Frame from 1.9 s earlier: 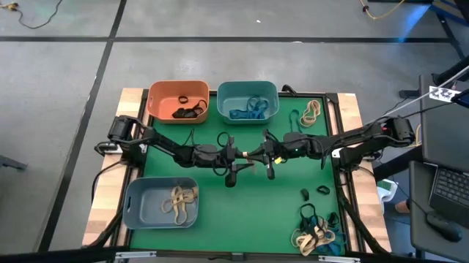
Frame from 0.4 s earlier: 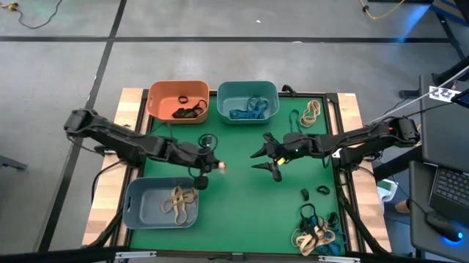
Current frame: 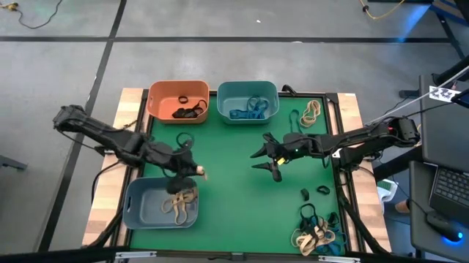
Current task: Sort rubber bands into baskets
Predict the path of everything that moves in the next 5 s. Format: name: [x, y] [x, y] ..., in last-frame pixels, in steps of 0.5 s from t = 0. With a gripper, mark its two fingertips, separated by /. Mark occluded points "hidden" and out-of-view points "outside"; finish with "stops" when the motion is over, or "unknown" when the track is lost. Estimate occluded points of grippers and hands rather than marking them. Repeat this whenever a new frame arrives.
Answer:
beige rubber band: [202, 173] [180, 187] [178, 188] [177, 194] stops
teal rubber band: [295, 121] [295, 121] [295, 121] [295, 121] [295, 121] [295, 121] [295, 121] [295, 121] [294, 120] [289, 108] [281, 96]
robot's left gripper: [204, 174]/[204, 175] [180, 190]/[180, 191] [177, 188]/[177, 190] [181, 186]/[181, 191] [200, 147]/[201, 154] [212, 149]/[214, 155] [215, 152]/[217, 159] stops
robot's right gripper: [252, 167]/[251, 158] [252, 164]/[251, 155] [252, 164]/[251, 155] [252, 165]/[251, 156] [260, 154]/[262, 146] [284, 135]/[290, 129] [293, 131]/[304, 125] [291, 131]/[300, 127] [296, 127]/[296, 127] [295, 115]/[296, 115] [284, 98]/[285, 98]

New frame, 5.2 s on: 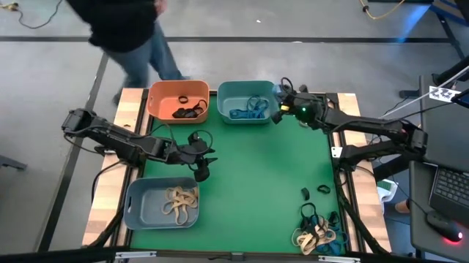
teal rubber band: [277, 93] [261, 101] [255, 104] stops
beige rubber band: hidden [311, 113] [311, 113] [311, 113] [311, 113] hidden hidden hidden [285, 126] [279, 131] [279, 133]
beige rubber band: [309, 117] hidden [309, 117] [309, 117] [309, 117] hidden hidden hidden [280, 134] [273, 140] [275, 141]
beige rubber band: hidden [311, 112] [311, 112] [311, 112] [311, 112] hidden hidden hidden [280, 135] [273, 141] [275, 142]
robot's left gripper: [216, 152]/[217, 159] [216, 152]/[217, 159] [216, 152]/[217, 159] [216, 152]/[217, 159] [215, 152]/[217, 159] [215, 152]/[217, 159] [215, 152]/[217, 159] [215, 152]/[217, 159] [218, 152]/[220, 158] [229, 151]/[230, 158] [246, 147]/[248, 154]
robot's right gripper: [275, 96]/[276, 95] [263, 103]/[265, 100] [283, 113]/[290, 105] [298, 124]/[304, 118] [299, 126]/[305, 123] [299, 128]/[304, 125] [298, 127]/[298, 126] [291, 118]/[292, 117] [287, 116]/[288, 115] [281, 127]/[281, 127] [280, 128]/[280, 128]

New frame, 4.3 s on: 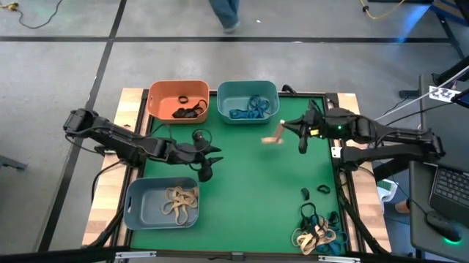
beige rubber band: [278, 131] [279, 132] [279, 134] [275, 133] [280, 136] [283, 136] [276, 143] [271, 152] [269, 152] [268, 150] [265, 150]
beige rubber band: [273, 140] [274, 141] [276, 143] [270, 140] [280, 146] [282, 142] stops
robot's left gripper: [221, 151]/[223, 158] [240, 149]/[242, 156] [253, 141]/[255, 150] [264, 141]/[267, 152] [267, 135]/[270, 146] [269, 139]/[271, 150] [270, 138]/[273, 149] [273, 147]/[273, 159] [273, 149]/[273, 160] [273, 147]/[273, 159] [272, 152]/[272, 155]
robot's right gripper: [282, 125]/[283, 124] [280, 128]/[280, 127] [280, 129]/[280, 128] [280, 129]/[280, 128] [279, 130]/[280, 129] [279, 132]/[279, 131] [274, 141]/[274, 141] [267, 143]/[267, 142] stops

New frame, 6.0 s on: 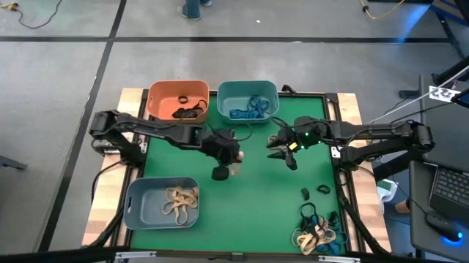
beige rubber band: [237, 163] [209, 174] [196, 185] [191, 193] [186, 194] stops
beige rubber band: [277, 142] [277, 142] [277, 142] [277, 142] [277, 142] [277, 142] [277, 142] [277, 142] [274, 141] [264, 144] [256, 150]
robot's left gripper: [241, 162]/[241, 163] [211, 175]/[211, 175] [192, 188]/[192, 189] [182, 190]/[183, 195] [196, 172]/[196, 179] [222, 160]/[222, 167] [221, 160]/[221, 166] [220, 160]/[221, 167] [220, 160]/[221, 167] [221, 160]/[222, 166] [224, 154]/[225, 161]
robot's right gripper: [268, 157]/[267, 148] [266, 155]/[266, 146] [265, 153]/[266, 144] [265, 153]/[266, 144] [266, 151]/[267, 142] [275, 145]/[277, 136] [276, 142]/[279, 135] [276, 143]/[277, 139] [275, 136]/[275, 136] [266, 137]/[266, 136] [256, 144]/[256, 143]

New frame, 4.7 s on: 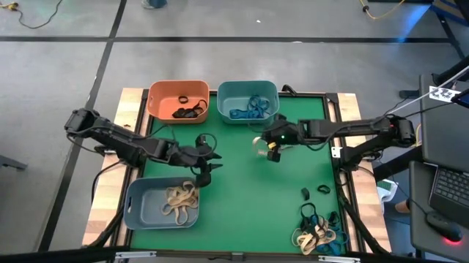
beige rubber band: [259, 146] [254, 153] [250, 153] [248, 153] [245, 154] [243, 156] [243, 156] [243, 157] [243, 158] [242, 158] [239, 164]
robot's left gripper: [222, 159]/[222, 166] [230, 152]/[231, 159] [241, 151]/[241, 158] [244, 148]/[245, 155] [245, 151]/[245, 158] [245, 153]/[245, 157] [245, 151]/[245, 155] [245, 147]/[246, 155] [246, 154]/[246, 159] [246, 157]/[246, 158] [242, 165]/[242, 165]
robot's right gripper: [262, 139]/[262, 138] [251, 146]/[251, 145] [246, 147]/[246, 146] [244, 148]/[244, 148] [239, 151]/[239, 150] [238, 153]/[238, 152] [238, 154]/[238, 153] [238, 154]/[238, 153] [238, 156]/[238, 155] [237, 158]/[237, 155] [253, 162]/[252, 152]

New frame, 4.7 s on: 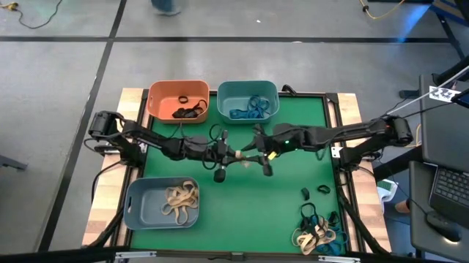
beige rubber band: [242, 159] [237, 167] [224, 175] [197, 183] [186, 189] [186, 196] [187, 200] stops
beige rubber band: hidden hidden [282, 142] [282, 142] [282, 142] [282, 142] [282, 142] [277, 145] [259, 159] [246, 177] [243, 172]
robot's left gripper: [245, 159]/[245, 159] [239, 169]/[239, 170] [227, 177]/[227, 178] [200, 185]/[200, 185] [179, 194]/[179, 195] [177, 188]/[178, 196] [188, 181]/[188, 190] [194, 174]/[195, 183] [212, 176]/[212, 185] [229, 173]/[230, 183] [241, 173]/[243, 183]
robot's right gripper: [242, 160]/[241, 153] [258, 168]/[257, 158] [265, 174]/[264, 164] [267, 170]/[267, 161] [261, 168]/[262, 159] [267, 164]/[269, 155] [277, 155]/[280, 148] [278, 152]/[280, 149] [261, 163]/[261, 163] [246, 176]/[246, 175] [244, 177]/[244, 177]

